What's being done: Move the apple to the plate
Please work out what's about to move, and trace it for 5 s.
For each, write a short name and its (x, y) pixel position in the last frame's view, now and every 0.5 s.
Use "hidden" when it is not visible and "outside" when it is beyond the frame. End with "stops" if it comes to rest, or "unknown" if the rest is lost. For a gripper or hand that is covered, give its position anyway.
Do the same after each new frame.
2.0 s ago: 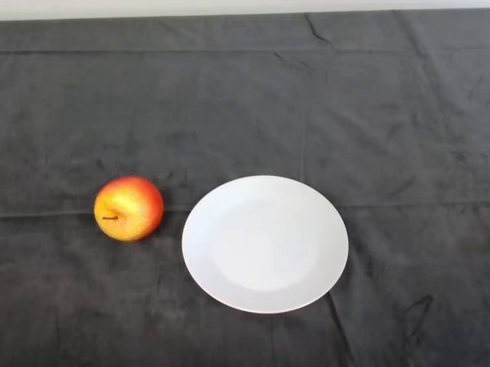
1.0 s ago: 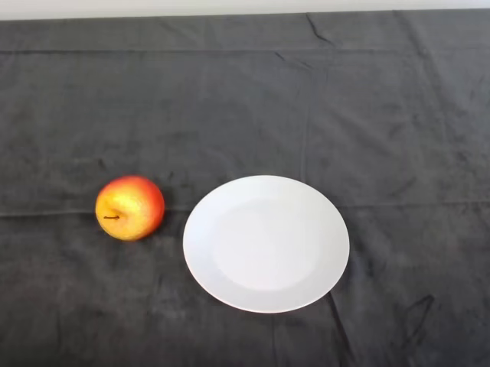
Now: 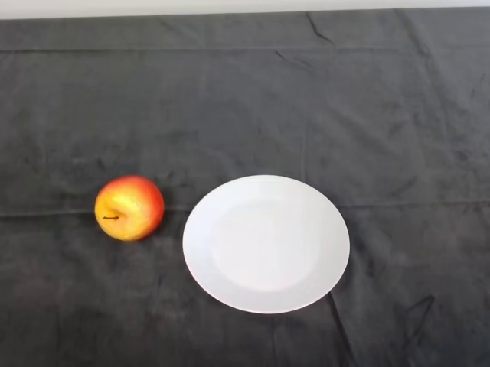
red and yellow apple: (129, 209) (129, 209) (129, 209) (129, 209) (129, 209) (129, 209) (129, 209) (131, 210) (136, 208) (148, 177) (152, 176)
robot's left hand: outside outside outside (30, 107) (105, 149) (130, 167) (116, 201) (143, 219) (148, 223) (160, 193) (163, 191)

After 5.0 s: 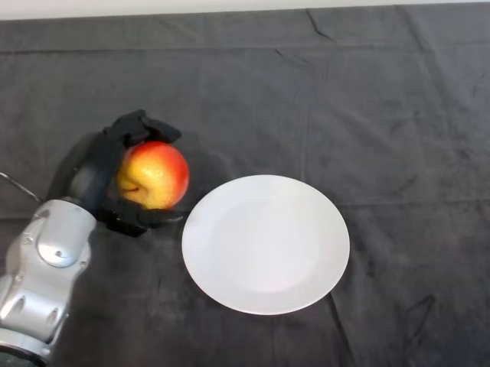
red and yellow apple: (152, 176) (217, 200) (248, 226) (257, 239) (258, 216) (245, 215) (259, 224) (243, 215) (250, 222) (246, 216) (256, 221)
robot's left hand: (163, 191) (225, 215) (253, 242) (263, 240) (250, 226) (201, 186) (110, 117) outside outside outside outside

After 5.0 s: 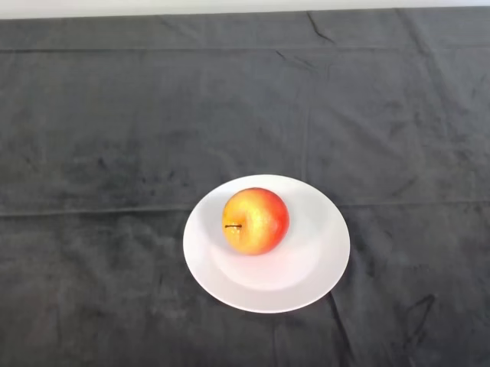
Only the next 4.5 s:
red and yellow apple: (256, 221) (247, 216) (253, 219) stops

